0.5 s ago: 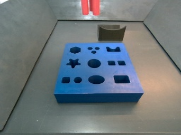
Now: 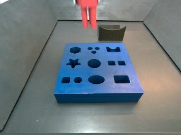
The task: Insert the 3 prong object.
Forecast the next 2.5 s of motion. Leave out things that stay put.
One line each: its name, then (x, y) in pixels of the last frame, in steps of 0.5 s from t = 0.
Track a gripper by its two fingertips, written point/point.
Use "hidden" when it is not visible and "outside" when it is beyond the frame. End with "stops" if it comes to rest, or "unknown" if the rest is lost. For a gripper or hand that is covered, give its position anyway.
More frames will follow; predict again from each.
red three-prong peg: (89, 10) (89, 25) (94, 32) (93, 35) (92, 38) (91, 43)
robot gripper: (76, 5)/(99, 5) (78, 24)/(97, 27) (84, 29)/(100, 34) (84, 31)/(98, 37) (84, 35)/(98, 41) (83, 40)/(97, 46)

